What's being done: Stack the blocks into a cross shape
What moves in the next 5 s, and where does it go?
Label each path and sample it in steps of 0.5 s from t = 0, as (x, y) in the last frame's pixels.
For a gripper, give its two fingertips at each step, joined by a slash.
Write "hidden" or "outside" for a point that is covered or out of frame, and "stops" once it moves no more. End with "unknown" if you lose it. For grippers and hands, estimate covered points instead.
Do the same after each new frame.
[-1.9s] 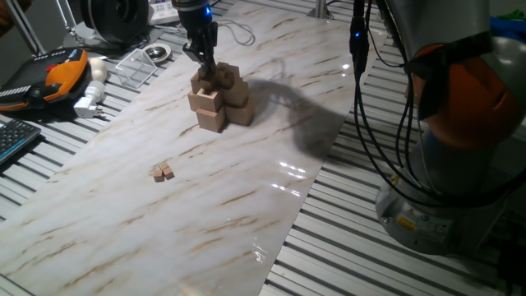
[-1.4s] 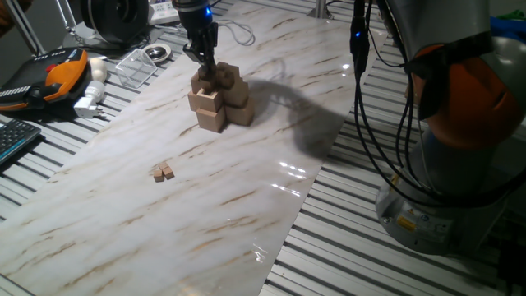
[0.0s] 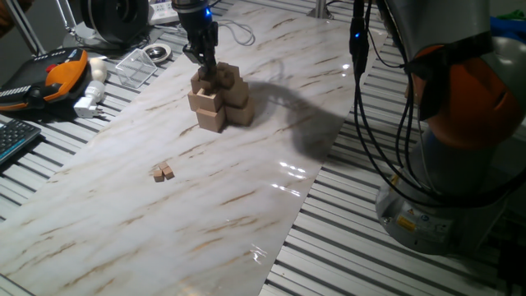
gripper: (206, 71)/(211, 65) (206, 70)/(211, 64) (202, 65)/(207, 60) (202, 64)/(202, 64) (201, 65)/(201, 65) (202, 66)/(202, 66) (203, 66)/(203, 66) (203, 66)/(203, 66) (205, 58)/(205, 58) (211, 59)/(211, 59) (215, 61)/(215, 61)

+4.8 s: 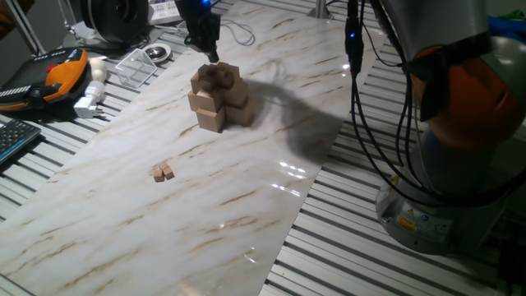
gripper: (213, 60)/(213, 60) (218, 62)/(218, 62) (221, 66)/(221, 66) (222, 66)/(222, 66) (221, 67)/(221, 67) (221, 67)/(221, 67) (221, 67)/(221, 67) (226, 67)/(226, 67) (227, 69)/(227, 69) stops

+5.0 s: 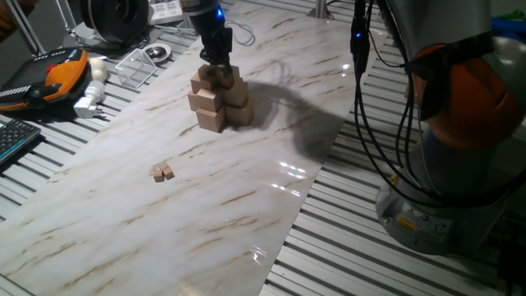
gripper: (227, 72)/(227, 72) (226, 72)/(226, 72) (225, 72)/(225, 72) (225, 72)/(225, 72) (219, 73)/(219, 73) (210, 83)/(210, 83) (211, 88)/(211, 88) (211, 87)/(211, 87) (211, 87)/(211, 87) (200, 94)/(203, 92) (176, 114)/(190, 106)

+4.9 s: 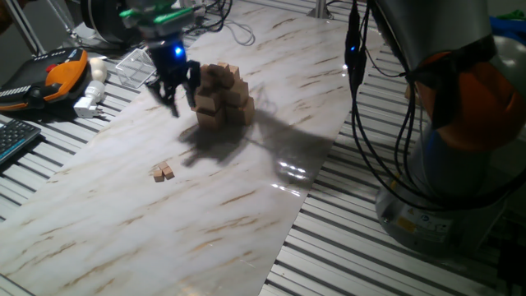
small wooden cube: (164, 166) (164, 166) (164, 166) (164, 166) (164, 166) (164, 166) (164, 166) (164, 166) (167, 165) (168, 160) (177, 132)
gripper: (181, 110)/(192, 103) (160, 130)/(183, 117) (153, 138)/(175, 126) (155, 146)/(172, 137) (155, 155)/(172, 146) (154, 158)/(172, 149) (155, 162)/(173, 154) (157, 165)/(174, 156) (162, 164)/(170, 159) (162, 156)/(168, 151) (171, 130)/(177, 126)

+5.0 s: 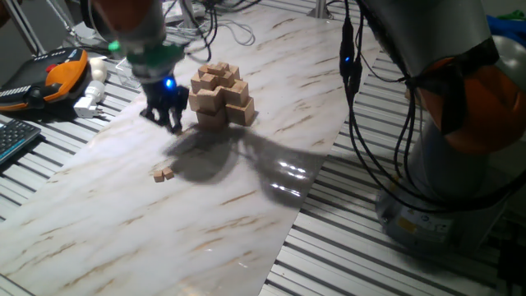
small wooden cube: (177, 132) (183, 108) (188, 87) (190, 85) (192, 84) (192, 76) (196, 67) (198, 63) (199, 64) (201, 66) (203, 67)
gripper: (171, 130)/(177, 126) (177, 104)/(182, 100) (182, 88)/(187, 84) (189, 82)/(195, 78) (188, 83)/(193, 80) (188, 80)/(193, 77) (191, 64)/(196, 61) (192, 61)/(196, 57) (194, 63)/(198, 59) (196, 65)/(200, 61) (198, 66)/(202, 62)

